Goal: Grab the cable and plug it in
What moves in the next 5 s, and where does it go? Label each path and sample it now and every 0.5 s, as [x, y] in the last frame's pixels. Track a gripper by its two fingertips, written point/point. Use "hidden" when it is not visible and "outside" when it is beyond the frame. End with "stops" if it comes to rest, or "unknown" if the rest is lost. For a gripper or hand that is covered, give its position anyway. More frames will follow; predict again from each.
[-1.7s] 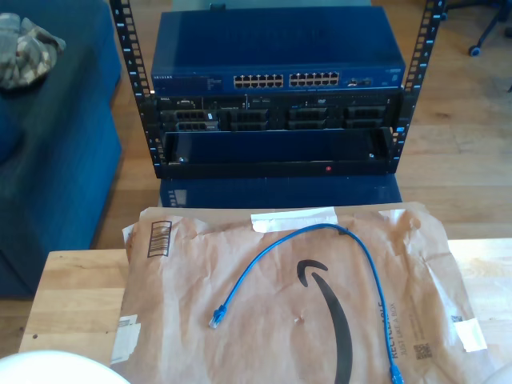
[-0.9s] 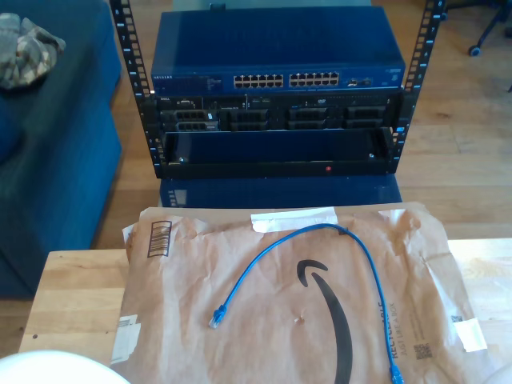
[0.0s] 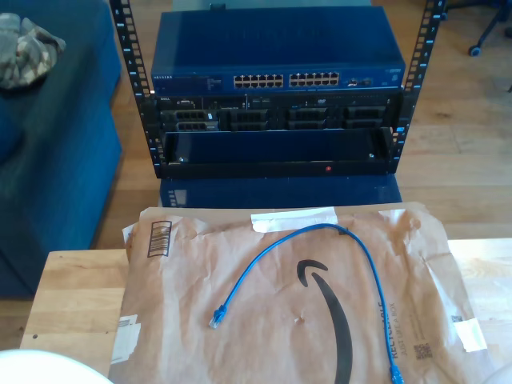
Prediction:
blue ethernet cable: [317, 282] [317, 282] [317, 282] [317, 282] [317, 282] [317, 282] [317, 282] [318, 283] [318, 284] [361, 275] [380, 290]
robot's left gripper: outside outside outside outside outside outside outside outside outside [83, 317]/[101, 271] [206, 201]/[210, 164]
robot's right gripper: outside outside outside outside [311, 261]/[353, 294] [239, 277]/[277, 304] [227, 285]/[263, 311] [230, 288]/[257, 309] [236, 293]/[243, 299] [269, 227]/[270, 231] [327, 222]/[327, 225]

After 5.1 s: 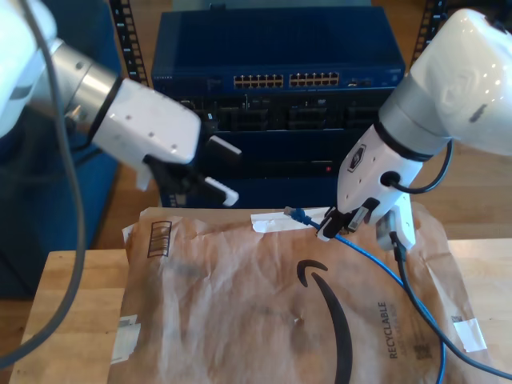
blue ethernet cable: [382, 294] [384, 286] [395, 267] [398, 251] [391, 244] [390, 246] [392, 252] [394, 257] [395, 260] [383, 251] [373, 245]
robot's left gripper: [226, 196]/[230, 159] [257, 141]/[260, 100] [255, 133]/[262, 92] [241, 149]/[249, 108] [233, 156]/[242, 114] [246, 151]/[255, 108] [259, 138]/[267, 94] [259, 128]/[268, 83] [266, 119]/[276, 73] [269, 122]/[278, 76] [271, 123]/[281, 77]
robot's right gripper: [330, 229]/[329, 233] [336, 215]/[335, 218] [351, 176]/[351, 180] [364, 125]/[363, 129] [363, 113]/[362, 117] [358, 112]/[357, 116] [351, 115]/[350, 119] [345, 138]/[344, 141] [344, 153]/[343, 156] [330, 139]/[330, 142] [318, 128]/[317, 131]

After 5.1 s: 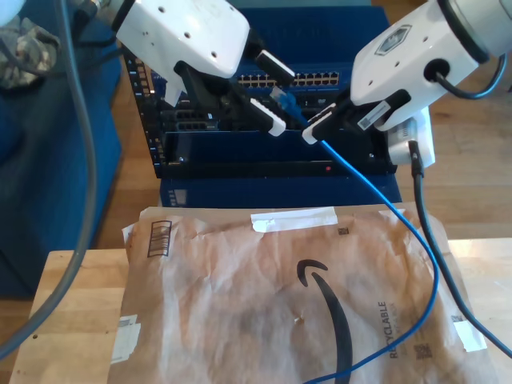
blue ethernet cable: [371, 244] [373, 246] [374, 246] [378, 248] [360, 245] [358, 224] [360, 220] [351, 206] [346, 202] [342, 203] [339, 202]
robot's left gripper: [273, 121]/[282, 78] [275, 118]/[282, 83] [277, 109]/[281, 89] [279, 103]/[280, 94] [278, 104]/[279, 98] [247, 90]/[248, 88] [229, 64]/[234, 64] [215, 60]/[221, 60] stops
robot's right gripper: [315, 128]/[314, 131] [317, 131]/[316, 134] [319, 132]/[318, 136] [318, 132]/[318, 135] [315, 120]/[310, 149] outside/[346, 65] [254, 6]/[258, 101] [245, 30]/[252, 121] [256, 16]/[257, 91] [248, 29]/[249, 87] [245, 42]/[246, 85]

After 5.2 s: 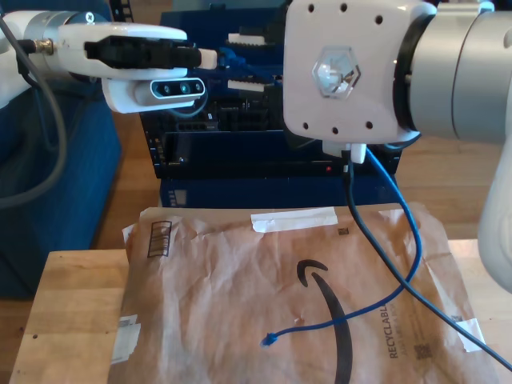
blue ethernet cable: [338, 202] [353, 193] [362, 187] [425, 184] [487, 207] [500, 224] [494, 214] [484, 200] [471, 189] [458, 181] [452, 186]
robot's left gripper: [211, 61]/[218, 61] [211, 60]/[218, 61] [177, 46]/[228, 48] [145, 49]/[174, 51] [21, 212]/[39, 187] outside outside outside outside outside outside
robot's right gripper: [244, 43]/[244, 76] [243, 46]/[243, 72] [244, 48]/[244, 59] [303, 50]/[302, 60] [479, 86]/[476, 94] [495, 104]/[492, 112] [486, 93]/[483, 100] [426, 81]/[424, 88] [383, 70]/[382, 77] [365, 74]/[364, 80] [345, 84]/[345, 90]

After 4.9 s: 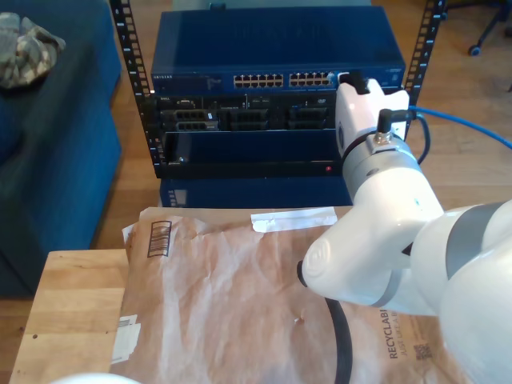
blue ethernet cable: [452, 184] [452, 196] [429, 203] [411, 201] [392, 181] [388, 176] [423, 166] [445, 174] stops
robot's right gripper: [350, 83]/[350, 89] [343, 103]/[343, 108] [321, 117]/[322, 123] [293, 116]/[294, 121] [278, 108]/[281, 113] [280, 115]/[282, 119] [328, 79]/[328, 84] [355, 88]/[354, 93] [346, 91]/[345, 95] [349, 91]/[348, 95] [350, 93]/[349, 97]

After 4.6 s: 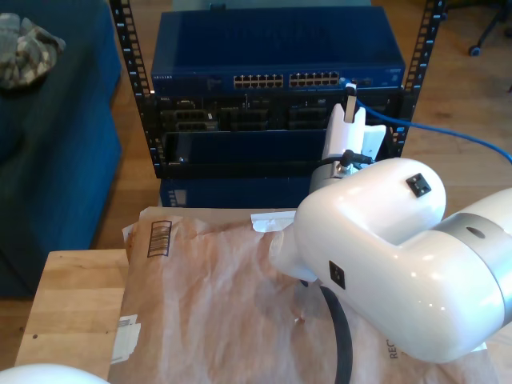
blue ethernet cable: [448, 178] [442, 176] [437, 174] [432, 172] [431, 172] [429, 171] [428, 171] [427, 170] [425, 169] stops
robot's right gripper: [352, 92]/[351, 96] [348, 91]/[347, 95] [345, 92]/[345, 96] [345, 89]/[344, 93] [345, 90]/[344, 93] [343, 89]/[343, 93] [344, 87]/[343, 91] [345, 87]/[345, 91] [342, 88]/[341, 92] [336, 84]/[335, 88] [338, 83]/[337, 87]

